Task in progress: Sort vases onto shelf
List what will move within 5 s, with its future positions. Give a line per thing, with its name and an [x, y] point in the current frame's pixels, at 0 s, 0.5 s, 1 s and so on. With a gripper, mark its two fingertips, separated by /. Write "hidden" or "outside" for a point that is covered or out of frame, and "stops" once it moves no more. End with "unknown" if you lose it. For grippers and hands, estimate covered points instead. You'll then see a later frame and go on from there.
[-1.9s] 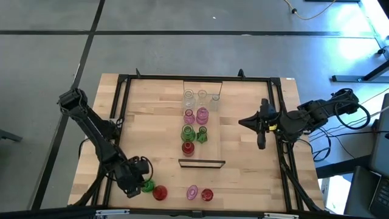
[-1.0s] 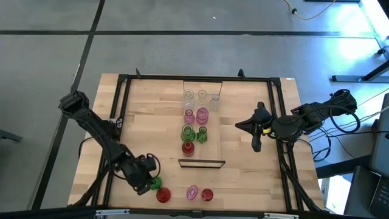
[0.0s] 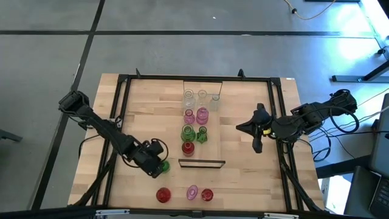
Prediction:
round green glass vase: [162, 167] [159, 165] [157, 162] [159, 156] [161, 150] [166, 142] [169, 140] stops
robot's left gripper: [160, 160]/[162, 163] [159, 162]/[159, 162] [155, 158]/[155, 159] [155, 154]/[155, 154] [156, 146]/[156, 146] [158, 139]/[158, 139] [161, 134]/[161, 134] [163, 137]/[163, 137] [164, 136]/[164, 136] [165, 134]/[165, 134] [166, 130]/[166, 130]
robot's right gripper: [236, 127]/[236, 127] [237, 125]/[237, 125] [234, 125]/[234, 125] [218, 135]/[219, 131] [197, 145]/[197, 136] [187, 139]/[186, 131] [179, 144]/[177, 131] [175, 147]/[174, 134] [174, 148]/[173, 136] [172, 147]/[172, 135] [172, 147]/[172, 134]

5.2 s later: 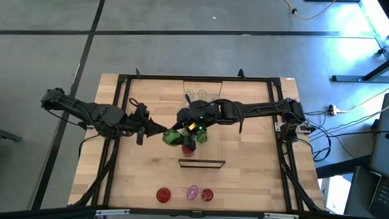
round green glass vase: [172, 137] [170, 139] [170, 135] [193, 112] [215, 122] [224, 128] [226, 129] [218, 133] [215, 134] stops
robot's left gripper: [167, 129]/[167, 129] [167, 127]/[167, 127] [166, 117]/[166, 117] [157, 108]/[157, 108] stops
robot's right gripper: [171, 145]/[171, 133] [170, 142]/[170, 133] [169, 137]/[171, 128] [192, 117]/[196, 107] [217, 124]/[222, 116] [223, 131]/[229, 125] [225, 131]/[230, 126] [216, 135]/[222, 129] [214, 137]/[219, 131] [214, 139]/[219, 132] [213, 140]/[218, 132]

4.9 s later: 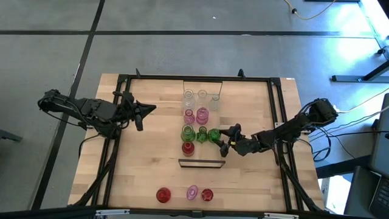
robot's right gripper: [213, 140]/[218, 132] [212, 141]/[217, 133] [212, 140]/[218, 132] [211, 140]/[217, 132] [211, 141]/[216, 133] [212, 140]/[217, 132] [211, 140]/[217, 133] [211, 142]/[219, 132] [211, 148]/[218, 138] [214, 150]/[221, 140] [219, 145]/[227, 136]

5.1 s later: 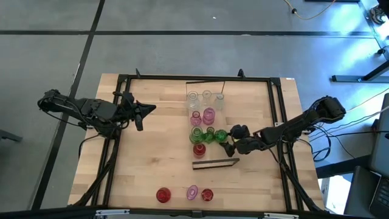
robot's left gripper: [156, 107]/[156, 107] [156, 107]/[156, 107] [156, 107]/[156, 107] [156, 107]/[156, 107] [159, 118]/[159, 118] [167, 132]/[167, 132] [181, 141]/[181, 141] [189, 138]/[189, 138] [183, 140]/[183, 140] [183, 140]/[183, 140] [175, 132]/[175, 132]
robot's right gripper: [220, 143]/[228, 134] [217, 144]/[224, 136] [219, 142]/[227, 135] [221, 141]/[229, 133] [235, 144]/[244, 137] [238, 144]/[248, 139] [238, 143]/[248, 138] [236, 144]/[246, 139] [234, 149]/[243, 144] [231, 152]/[236, 149] [227, 151]/[233, 148]

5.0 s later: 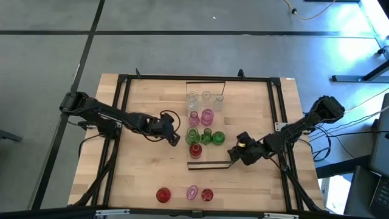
robot's left gripper: [175, 132]/[175, 132] [169, 127]/[169, 127] [164, 125]/[164, 125] [159, 118]/[159, 118] [159, 121]/[159, 121] [163, 130]/[163, 130] [164, 127]/[165, 129] [161, 124]/[167, 128] [159, 166]/[160, 171] [156, 196]/[157, 201] [156, 187]/[160, 192]
robot's right gripper: [227, 151]/[233, 148] [225, 149]/[230, 146] [234, 150]/[240, 147] [244, 133]/[250, 131] [251, 114]/[254, 111] [251, 114]/[254, 110] [248, 113]/[253, 110] [240, 119]/[248, 114] [238, 128]/[243, 122] [237, 129]/[240, 121] [237, 131]/[239, 124]

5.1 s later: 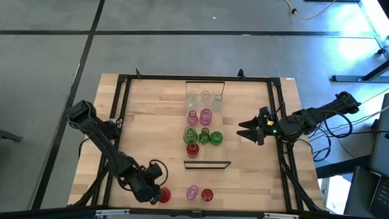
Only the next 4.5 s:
large red glass vase: [163, 195] [163, 195] [162, 194] [162, 190] [167, 174] [173, 158] [180, 149] [188, 149] [191, 150] [193, 152]
robot's left gripper: [156, 187]/[160, 193] [157, 190]/[161, 195] [159, 192]/[160, 192] [158, 187]/[158, 188] [155, 169]/[155, 169] [165, 149]/[165, 149] [174, 148]/[174, 149] [181, 142]/[182, 142] [185, 149]/[185, 149] [185, 147]/[185, 147]
robot's right gripper: [237, 132]/[239, 125] [237, 133]/[239, 126] [235, 134]/[237, 127] [230, 139]/[226, 128] [209, 159]/[205, 140] [187, 161]/[183, 145] [184, 152]/[182, 137] [186, 157]/[182, 143] [184, 156]/[182, 143] [185, 153]/[184, 147]

